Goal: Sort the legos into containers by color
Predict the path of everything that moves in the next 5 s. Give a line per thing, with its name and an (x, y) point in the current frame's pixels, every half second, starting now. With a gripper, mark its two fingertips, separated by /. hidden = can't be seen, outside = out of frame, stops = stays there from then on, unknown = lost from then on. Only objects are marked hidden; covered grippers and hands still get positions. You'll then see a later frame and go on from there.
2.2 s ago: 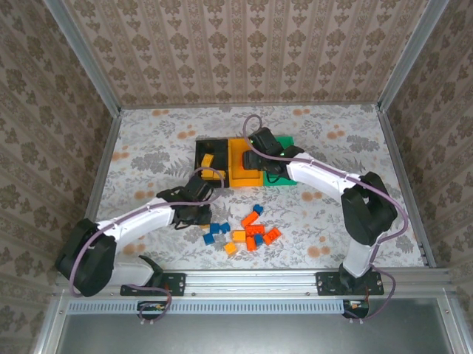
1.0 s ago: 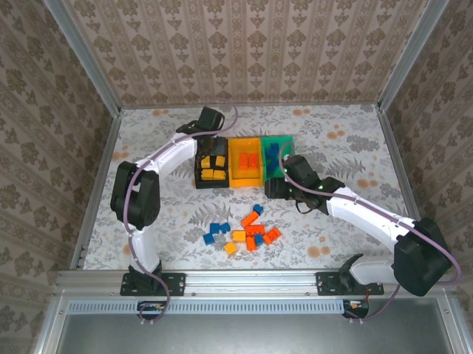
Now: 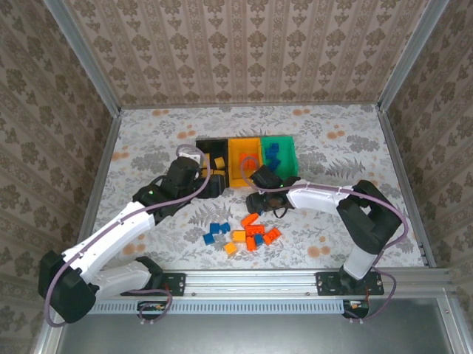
blue lego brick: (258, 209) hidden hidden hidden hidden hidden hidden (275, 164) stops
robot's left gripper: (193, 179)/(219, 180) (187, 183)/(213, 181) (185, 185)/(210, 182) (182, 187)/(206, 182) (183, 194)/(204, 189) (197, 214)/(217, 215) (217, 214)/(231, 221) (219, 223)/(228, 229) (222, 223)/(227, 227) (250, 164)/(254, 165) (270, 146)/(275, 147)
robot's right gripper: (252, 206)/(267, 202) (269, 211)/(280, 209) (271, 206)/(279, 205) (276, 155)/(285, 156) (269, 152)/(283, 153) (265, 156)/(283, 157) (270, 164)/(288, 166) (274, 162)/(291, 164) (278, 160)/(295, 162) (291, 166)/(308, 170) (296, 175)/(314, 180)

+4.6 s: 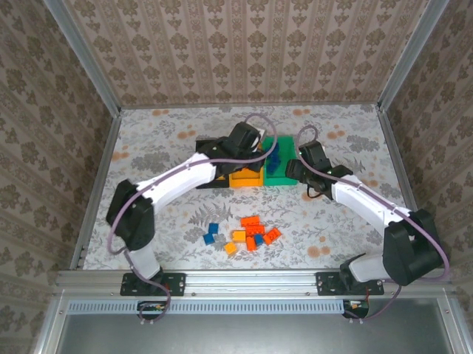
orange lego brick: (250, 221) (250, 221) (250, 221) (250, 221) hidden hidden hidden hidden hidden hidden (247, 152)
robot's left gripper: (257, 156)/(261, 158) (270, 146)/(278, 148) (257, 143)/(276, 147) (194, 175)/(220, 176) (179, 192)/(205, 190) (176, 192)/(202, 189) (175, 192)/(201, 189) (176, 192)/(202, 190) (181, 200)/(203, 199) (200, 221)/(219, 226) (207, 223)/(218, 226)
robot's right gripper: (292, 168)/(310, 172) (296, 176)/(314, 180) (287, 181)/(306, 184) (247, 216)/(267, 210) (237, 219)/(258, 210) (246, 220)/(262, 213) (249, 210)/(264, 204) (239, 158)/(254, 156) (233, 152)/(255, 149) (246, 168)/(268, 165) (252, 164)/(274, 163)

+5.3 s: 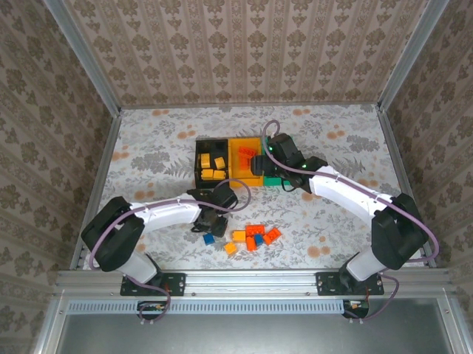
blue lego brick: (259, 240) (259, 240) (259, 240) (259, 240) (259, 240) (259, 240) (258, 237) (257, 233) (258, 229) stops
robot's left gripper: (209, 227)/(219, 230) (220, 204)/(228, 207) (260, 147)/(267, 148) (271, 142)/(285, 145) (251, 141)/(274, 145) (216, 173)/(239, 176) (204, 176)/(228, 177) (201, 177)/(226, 179) (196, 182)/(221, 182) (192, 190)/(216, 190) (193, 202)/(215, 202)
robot's right gripper: (256, 163)/(278, 162) (270, 166)/(292, 167) (292, 175)/(314, 180) (294, 179)/(317, 184) (280, 193)/(302, 194) (266, 239)/(287, 229) (266, 242)/(286, 230) (267, 240)/(281, 231) (263, 200)/(278, 195) (240, 159)/(254, 156) (236, 156)/(257, 152)

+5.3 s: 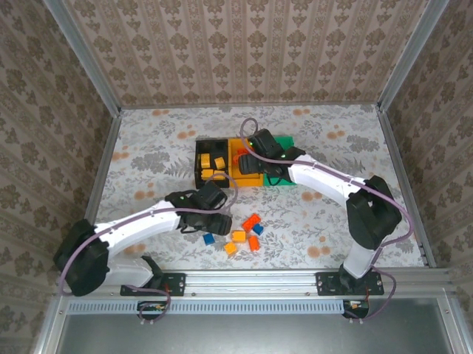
blue lego brick: (208, 239) hidden hidden hidden (211, 225) (211, 225) hidden hidden hidden hidden (285, 167)
robot's left gripper: (205, 221)/(225, 226) (200, 240)/(214, 244) (200, 240)/(214, 244) (203, 233)/(213, 236) (210, 208)/(222, 211) (200, 219)/(218, 223) (203, 222)/(216, 224) (205, 221)/(215, 223) (252, 164)/(261, 166) (268, 149)/(283, 153) (246, 144)/(268, 149)
robot's right gripper: (244, 163)/(265, 160) (250, 167)/(271, 164) (252, 165)/(274, 163) (257, 168)/(279, 166) (269, 166)/(291, 166) (272, 168)/(294, 168) (274, 167)/(296, 167) (276, 166)/(298, 167) (292, 171)/(313, 175) (295, 176)/(317, 180) (277, 189)/(298, 189)

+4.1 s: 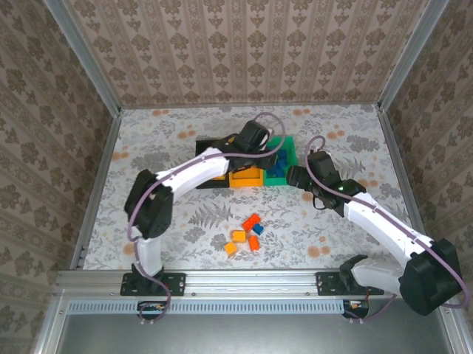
blue lego brick: (258, 229) (258, 229) (258, 229) hidden hidden hidden hidden (272, 173) stops
robot's left gripper: (262, 157)/(271, 159) (268, 146)/(284, 151) (232, 151)/(257, 157) (189, 181)/(215, 181) (187, 185)/(212, 185) (186, 187)/(212, 186) (185, 192)/(210, 190) (194, 201)/(217, 201) (222, 231)/(239, 245) (225, 239)/(237, 249) (227, 239)/(233, 244)
robot's right gripper: (293, 173)/(315, 177) (295, 176)/(317, 180) (266, 200)/(287, 197) (253, 230)/(268, 222) (256, 230)/(263, 227) (268, 198)/(273, 196) (273, 151)/(280, 151) (266, 148)/(286, 150) (273, 157)/(292, 159) stops

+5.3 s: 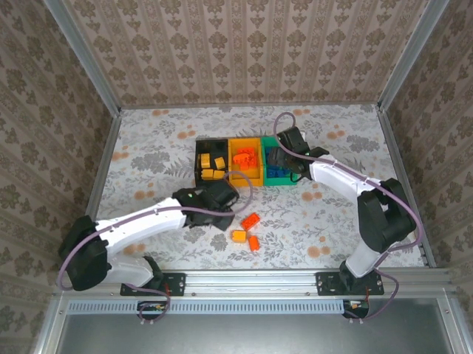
yellow lego brick: (239, 236) (239, 236) (239, 236) hidden hidden hidden hidden hidden hidden (220, 165) (220, 165)
robot's left gripper: (221, 214)/(228, 218) (203, 152)/(210, 152) (207, 143)/(226, 143) (226, 190)/(244, 197) (232, 225)/(248, 237) (232, 229)/(246, 239) (231, 227)/(240, 233) (201, 166)/(212, 167) (203, 148)/(215, 148) (201, 137)/(225, 135) (184, 167)/(209, 164)
robot's right gripper: (276, 156)/(296, 159) (279, 157)/(298, 160) (280, 157)/(300, 161) (281, 163)/(301, 166) (281, 164)/(301, 168) (283, 164)/(303, 168) (285, 163)/(305, 167) (285, 162)/(305, 167) (286, 168)/(306, 172) (256, 193)/(277, 189) (239, 220)/(259, 208)

